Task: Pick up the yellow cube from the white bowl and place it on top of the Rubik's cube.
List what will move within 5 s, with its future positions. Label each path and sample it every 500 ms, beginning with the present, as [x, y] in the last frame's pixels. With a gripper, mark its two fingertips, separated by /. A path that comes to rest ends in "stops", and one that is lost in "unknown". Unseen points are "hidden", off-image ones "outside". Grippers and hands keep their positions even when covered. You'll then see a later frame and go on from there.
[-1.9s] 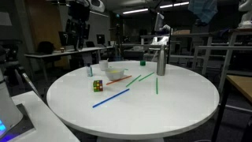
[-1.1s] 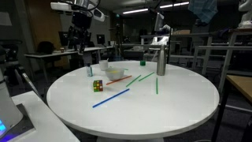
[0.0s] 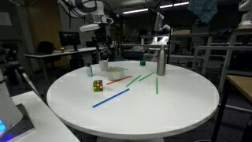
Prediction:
gripper: [109, 52]/[99, 52] [116, 57]/[107, 58] [117, 59]/[108, 60] [118, 62]/[109, 62] [120, 64]/[112, 63] [122, 68]/[114, 66] [121, 68]/[113, 66] [119, 69]/[111, 67] [118, 72]/[110, 70] [119, 74]/[111, 71] [119, 76]/[112, 73]

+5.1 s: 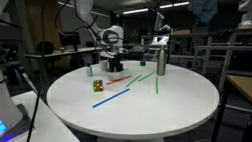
yellow cube: [115, 74] [115, 74] [115, 71] [111, 62] [99, 63] [94, 65] [94, 69] [94, 72] [96, 74] [97, 75] [98, 76]
gripper: [118, 76]/[112, 74] [117, 76]/[113, 75] [118, 72]/[113, 70] [113, 63]/[108, 61] [99, 62]/[95, 61] [95, 66]/[90, 65] [96, 69]/[91, 68] [95, 74]/[91, 72] [97, 75]/[93, 73] [98, 76]/[94, 74] [100, 78]/[96, 76]

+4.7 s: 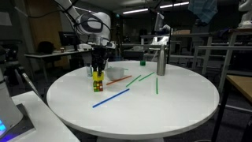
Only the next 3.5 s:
gripper: [99, 77]/[95, 75] [100, 78]/[96, 76] [100, 78]/[96, 76] [99, 78]/[96, 76] [99, 79]/[96, 77] [101, 78]/[95, 75] [101, 76]/[95, 73] [99, 57]/[92, 56]

